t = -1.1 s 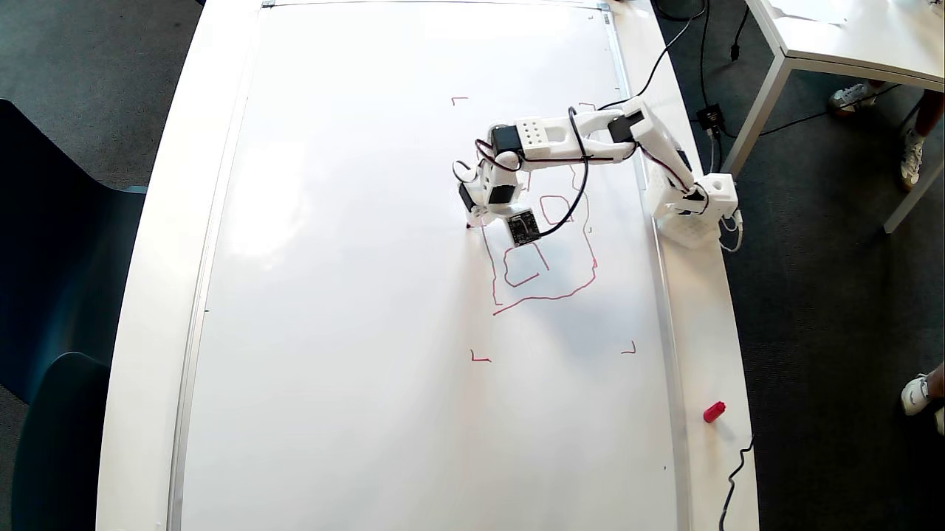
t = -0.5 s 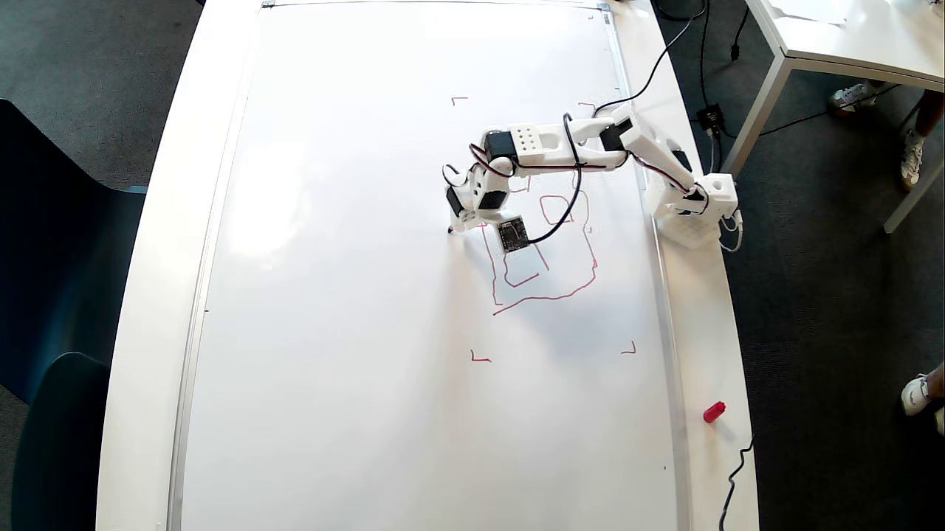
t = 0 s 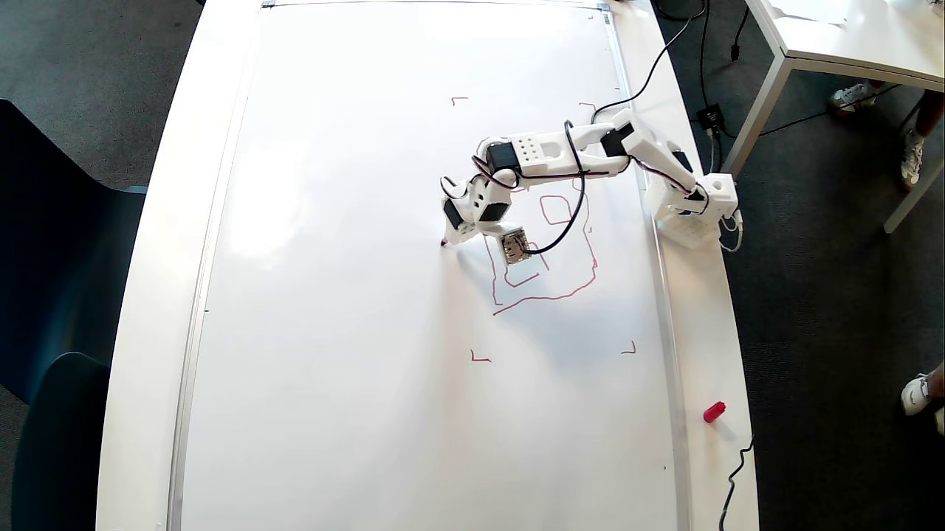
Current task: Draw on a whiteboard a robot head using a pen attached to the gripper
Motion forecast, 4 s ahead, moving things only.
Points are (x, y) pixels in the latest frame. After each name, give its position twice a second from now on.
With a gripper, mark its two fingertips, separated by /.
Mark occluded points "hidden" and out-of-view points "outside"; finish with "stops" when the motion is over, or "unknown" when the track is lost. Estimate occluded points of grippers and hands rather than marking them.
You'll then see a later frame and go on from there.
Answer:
red marker pen: (459, 215) (458, 200) (459, 188) (464, 194) (489, 182) (542, 143) (588, 106) (622, 71) (698, 63)
gripper: (459, 251)/(459, 251) (452, 239)/(451, 239) (461, 219)/(461, 218) (467, 232)/(467, 232) (461, 206)/(461, 206) (521, 158)/(521, 158) (553, 123)/(552, 122) (634, 53)/(634, 52) (744, 55)/(744, 55)

